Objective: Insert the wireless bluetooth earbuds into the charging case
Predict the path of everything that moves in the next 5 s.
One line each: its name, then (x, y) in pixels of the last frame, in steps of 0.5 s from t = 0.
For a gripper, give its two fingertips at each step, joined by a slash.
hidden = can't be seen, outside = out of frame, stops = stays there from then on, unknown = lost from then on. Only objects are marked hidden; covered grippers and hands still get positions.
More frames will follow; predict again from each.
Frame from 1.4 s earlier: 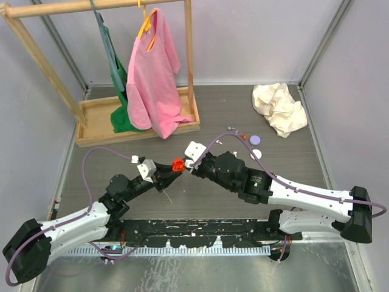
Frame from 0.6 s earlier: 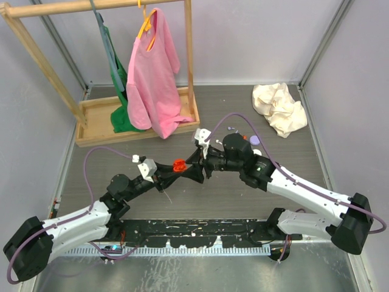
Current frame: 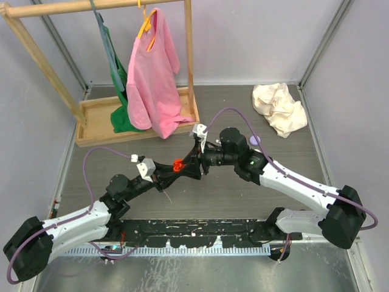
robot's right gripper: (178, 173)/(181, 163) (178, 174)/(181, 164) (179, 175)/(181, 165) (180, 180)/(181, 171) (179, 175)/(181, 166) (188, 157)/(195, 149) (214, 145)/(223, 141) (235, 141)/(242, 140) (242, 142)/(248, 142) (242, 137)/(248, 137) (242, 137)/(245, 137)

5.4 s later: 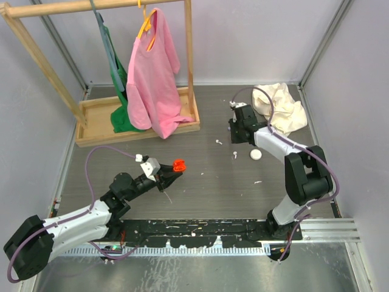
robot's right gripper: (232, 140)/(235, 139) (208, 158)/(210, 157) (205, 172)/(208, 170) (205, 173)/(210, 169) (210, 172)/(216, 168) (211, 169)/(218, 165) (203, 170)/(211, 166) (205, 171)/(211, 169) (206, 170)/(210, 169) (204, 163)/(207, 162) (195, 158)/(198, 156)

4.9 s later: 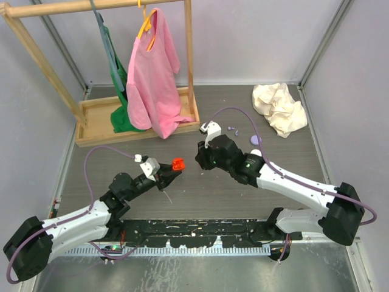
orange charging case: (178, 164) (178, 164) (177, 164) (177, 164) (177, 164) (178, 164) (179, 166) (181, 170) (181, 170) (182, 172) (181, 166)
robot's right gripper: (196, 158)/(200, 156) (184, 162)/(187, 159) (181, 160)/(184, 158) (179, 160)/(182, 158) (177, 163)/(181, 160) (177, 167)/(186, 159) (179, 161)/(189, 149) (176, 170)/(182, 158) (179, 178)/(182, 166) (182, 178)/(185, 164) (190, 167)/(199, 155)

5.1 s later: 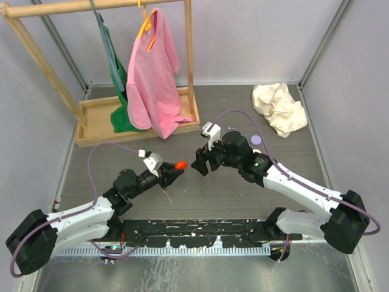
orange charging case: (181, 165) (173, 158) (161, 158) (158, 157) (156, 160) stops
robot's left gripper: (180, 166)/(182, 169) (172, 159)/(175, 160) (161, 161)/(164, 160) (158, 160)/(161, 156) (148, 166)/(157, 157) (137, 168)/(151, 158) (132, 157)/(149, 151) (137, 156)/(154, 153) (138, 157)/(155, 155) stops
robot's right gripper: (192, 165)/(202, 154) (209, 160)/(224, 154) (223, 155)/(239, 153) (224, 155)/(240, 152) (223, 154)/(239, 152) (222, 155)/(239, 152) (231, 151)/(248, 151) (248, 148)/(265, 152) (246, 145)/(262, 150) (246, 150)/(259, 153) (245, 154)/(257, 157)

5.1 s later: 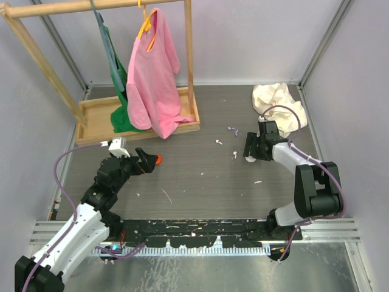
white charging case: (251, 156) (250, 156) (249, 156) (238, 153) hidden hidden (187, 148) (187, 148) (186, 148) (185, 148) (181, 149)
robot's left gripper: (139, 158)/(156, 156) (139, 158)/(156, 156) (139, 158)/(156, 156) (140, 158)/(157, 156) (148, 159)/(163, 156) (162, 159)/(175, 158) (173, 158)/(183, 158) (179, 154)/(188, 156) (183, 152)/(189, 153) (184, 151)/(186, 152) (179, 151)/(182, 153)
robot's right gripper: (244, 155)/(257, 157) (244, 156)/(257, 157) (244, 156)/(256, 157) (233, 151)/(244, 151) (211, 147)/(221, 146) (193, 147)/(204, 147) (183, 148)/(193, 148) (181, 147)/(191, 148) (181, 149)/(190, 150) (178, 149)/(191, 150) (181, 150)/(195, 142)

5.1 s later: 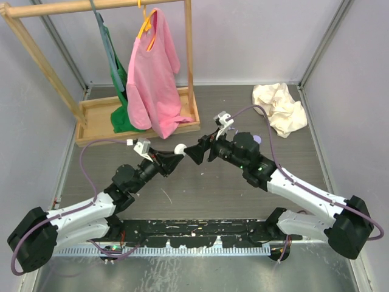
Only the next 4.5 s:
white charging case: (181, 150) (183, 157) (186, 162) (188, 164) (187, 169) (187, 174) (188, 174) (188, 172) (188, 173) (185, 176)
robot's left gripper: (179, 152)/(182, 154) (181, 159)/(183, 161) (185, 163)/(186, 166) (186, 166)/(188, 169) (188, 169)/(190, 175) (190, 175)/(191, 181) (190, 175)/(191, 180) (190, 173)/(191, 178) (190, 174)/(191, 178) (187, 176)/(188, 181)
robot's right gripper: (185, 149)/(198, 140) (188, 162)/(193, 149) (188, 168)/(189, 159) (190, 167)/(189, 162) (189, 171)/(189, 166) (190, 177)/(190, 172) (191, 176)/(191, 171) (191, 174)/(191, 169) (190, 175)/(190, 170) (187, 177)/(187, 162)

